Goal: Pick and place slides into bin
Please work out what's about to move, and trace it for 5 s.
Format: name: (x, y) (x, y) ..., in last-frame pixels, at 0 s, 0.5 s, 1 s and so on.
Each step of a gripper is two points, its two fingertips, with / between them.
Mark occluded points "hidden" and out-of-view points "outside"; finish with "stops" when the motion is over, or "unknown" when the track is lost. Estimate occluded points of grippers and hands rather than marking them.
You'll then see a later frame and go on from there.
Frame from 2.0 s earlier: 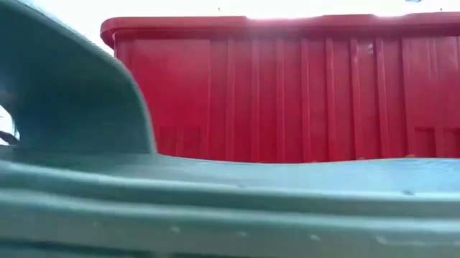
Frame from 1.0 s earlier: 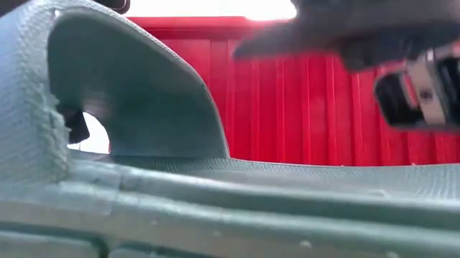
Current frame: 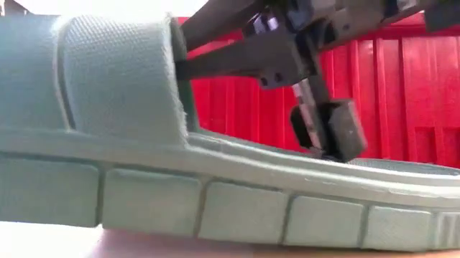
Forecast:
green slide sandal: (194, 150) (218, 105) hidden hidden hidden hidden (346, 14) hidden hidden hidden hidden
right gripper: (155, 73)/(147, 61) outside outside outside outside outside (337, 19)/(343, 13) (332, 36)/(343, 32) (322, 30)/(349, 26) (316, 11)/(352, 7) outside

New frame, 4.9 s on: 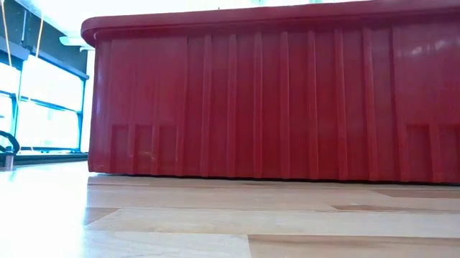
left gripper: outside outside outside outside outside outside (91, 1)/(83, 1) (100, 9)/(88, 10) (102, 7)/(66, 1) (100, 18)/(73, 5) (93, 29)/(73, 18)

